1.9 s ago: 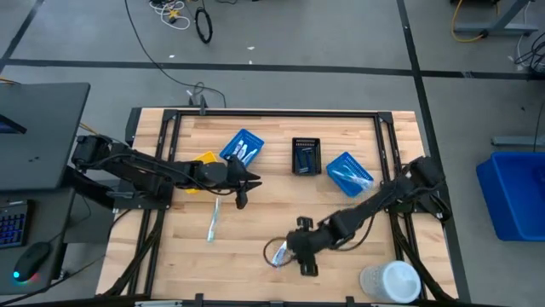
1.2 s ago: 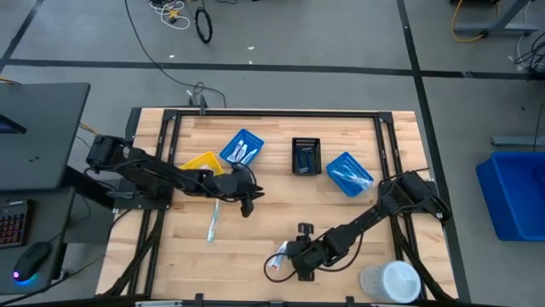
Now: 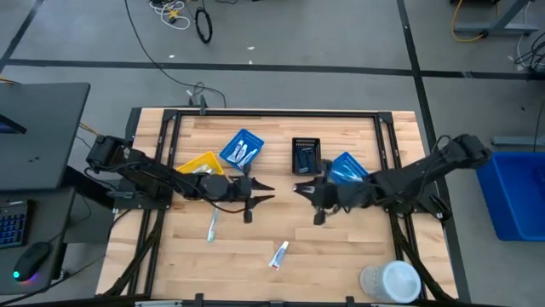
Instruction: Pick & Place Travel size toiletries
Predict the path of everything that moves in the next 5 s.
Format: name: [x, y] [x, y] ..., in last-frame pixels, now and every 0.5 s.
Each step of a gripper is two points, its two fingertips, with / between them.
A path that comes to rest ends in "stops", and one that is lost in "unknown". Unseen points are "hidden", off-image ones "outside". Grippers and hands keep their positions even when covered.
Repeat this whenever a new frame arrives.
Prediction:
small gray toiletry tube: [295, 188] [284, 184] [278, 180] [273, 178] [266, 176] [259, 173] hidden hidden hidden [201, 179] [201, 179]
robot's left gripper: [274, 189]/[275, 195] [281, 175]/[281, 187] [281, 174]/[281, 188] [281, 176]/[281, 187] [280, 180]/[280, 183] [263, 173]/[264, 176] [203, 168]/[206, 171] [193, 178]/[197, 182] [208, 166]/[215, 173] [240, 147]/[245, 154] [243, 149]/[248, 156]
robot's right gripper: [296, 189]/[296, 185] [284, 187]/[283, 183] [277, 182]/[277, 178] [268, 180]/[268, 176] [268, 181]/[268, 173] [280, 184]/[281, 175] [287, 187]/[287, 179] [287, 189]/[287, 180] [287, 199]/[286, 187] [292, 234]/[286, 223] [286, 254]/[279, 242]

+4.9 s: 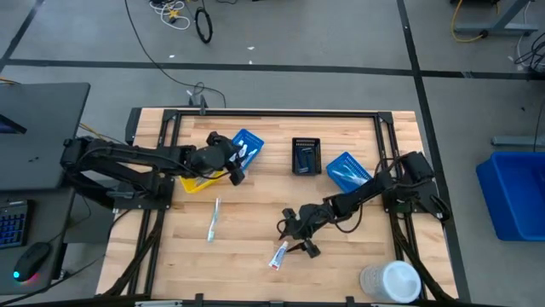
mini toothpaste tube: [278, 255] [276, 250] [273, 237] [270, 206] [272, 195] [271, 195] [268, 191] [255, 172] [243, 153] stops
robot's left gripper: [243, 147]/[248, 155] [244, 151]/[249, 158] [245, 155]/[250, 163] [265, 189]/[267, 197] [263, 192]/[265, 200] [263, 199]/[263, 201] [260, 197]/[260, 197] [241, 156]/[241, 157] [235, 151]/[238, 154] [242, 167]/[246, 172] [227, 210]/[233, 215]
robot's right gripper: [286, 251]/[279, 239] [282, 256]/[276, 247] [275, 239]/[273, 235] [271, 201]/[271, 198] [273, 194]/[272, 191] [269, 197]/[268, 193] [271, 195]/[271, 186] [283, 198]/[285, 185] [279, 210]/[279, 198] [276, 211]/[277, 198] [274, 217]/[274, 205]

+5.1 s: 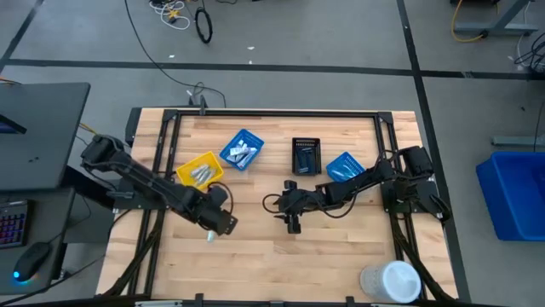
wrapped toothbrush: [214, 219] [214, 219] [228, 217] [256, 187] [272, 153] [276, 156] [278, 159] [286, 161] [318, 162] [350, 163] [361, 172]
robot's left gripper: [221, 212]/[227, 217] [214, 217]/[223, 221] [227, 215]/[229, 217] [254, 190]/[254, 190] [270, 156]/[270, 156] [275, 157]/[275, 157] [277, 162]/[277, 162] [276, 163]/[277, 164] [273, 161]/[274, 163] stops
robot's right gripper: [274, 217]/[274, 205] [274, 217]/[274, 205] [274, 217]/[273, 205] [270, 212]/[271, 200] [294, 184]/[297, 172] [287, 178]/[289, 163] [273, 176]/[272, 164] [273, 169]/[273, 168] [283, 166]/[283, 165] [317, 172]/[317, 171] [361, 181]/[362, 180]

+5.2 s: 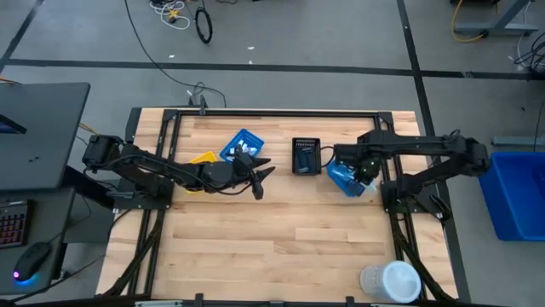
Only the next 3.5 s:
robot's left gripper: [270, 160]/[275, 167] [270, 161]/[274, 168] [270, 161]/[274, 168] [270, 160]/[274, 167] [256, 155]/[259, 160] [228, 161]/[228, 162] [213, 166]/[213, 167] [207, 169]/[207, 170]
robot's right gripper: [364, 181]/[365, 180] [366, 177]/[367, 175] [367, 180]/[369, 177] [360, 180]/[364, 172] [337, 181]/[338, 174] [331, 172]/[329, 165] [343, 184]/[341, 178] [351, 186]/[349, 181]

